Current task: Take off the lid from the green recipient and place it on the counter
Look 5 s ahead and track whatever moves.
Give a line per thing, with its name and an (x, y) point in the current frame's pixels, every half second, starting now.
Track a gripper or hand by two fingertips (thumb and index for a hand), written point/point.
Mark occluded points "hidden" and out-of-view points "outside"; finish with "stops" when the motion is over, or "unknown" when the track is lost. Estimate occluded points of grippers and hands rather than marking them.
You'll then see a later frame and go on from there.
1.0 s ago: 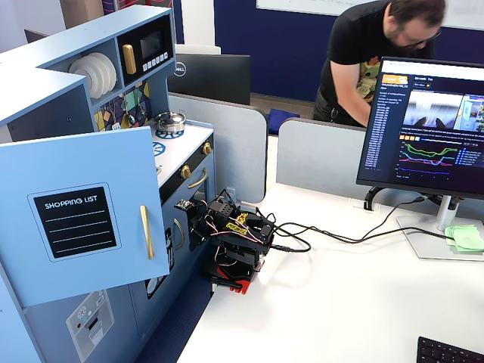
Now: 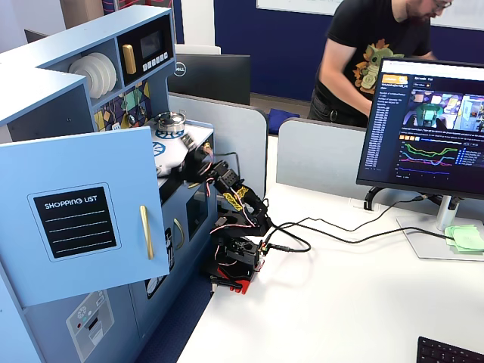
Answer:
green lid: hidden hidden hidden hidden hidden hidden (147, 113) (153, 138) (154, 147) (155, 150) (157, 152)
robot gripper: (157, 178)/(161, 173) (138, 160)/(148, 144) (129, 161)/(138, 147) (127, 161)/(135, 150) (130, 160)/(134, 154) (143, 139)/(147, 134) (155, 119)/(161, 114) (160, 144)/(166, 140) (160, 150)/(167, 146) (163, 155)/(170, 150) (166, 160)/(172, 155)
hand at image edge on the right: outside outside outside (482, 281)/(481, 274) outside outside outside (479, 305)/(472, 278) (467, 315)/(464, 286) outside outside

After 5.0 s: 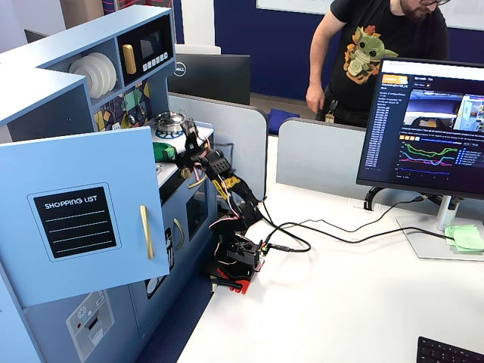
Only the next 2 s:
robot gripper: (166, 160)/(172, 155) (183, 235)/(187, 231) (188, 250)/(190, 246) stops
hand of standing person on the left: (321, 108)/(315, 113) (318, 106)/(312, 109) (320, 103)/(315, 108) (322, 101)/(319, 107) (324, 98)/(323, 107)

